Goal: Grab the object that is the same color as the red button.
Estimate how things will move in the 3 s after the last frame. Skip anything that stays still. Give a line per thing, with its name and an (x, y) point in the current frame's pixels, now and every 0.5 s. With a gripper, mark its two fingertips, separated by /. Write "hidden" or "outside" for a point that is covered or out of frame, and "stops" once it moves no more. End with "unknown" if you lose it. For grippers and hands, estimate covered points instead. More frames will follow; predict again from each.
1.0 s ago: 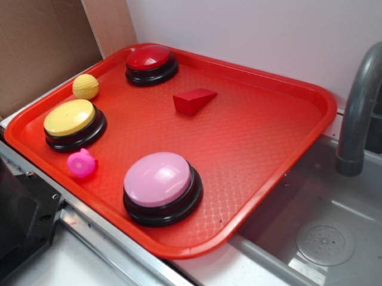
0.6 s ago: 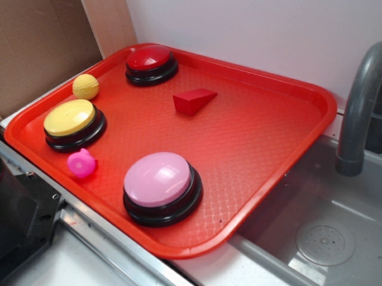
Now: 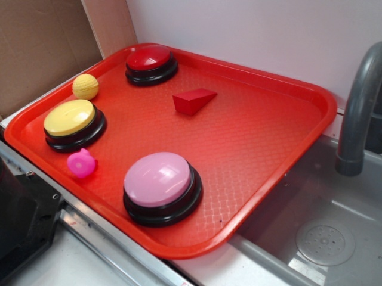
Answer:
robot's right gripper: outside (148, 43)/(185, 51) (146, 83)/(180, 95) (142, 81)/(175, 95) (162, 102)/(192, 118) (175, 100)/(205, 115) (179, 105)/(204, 116)

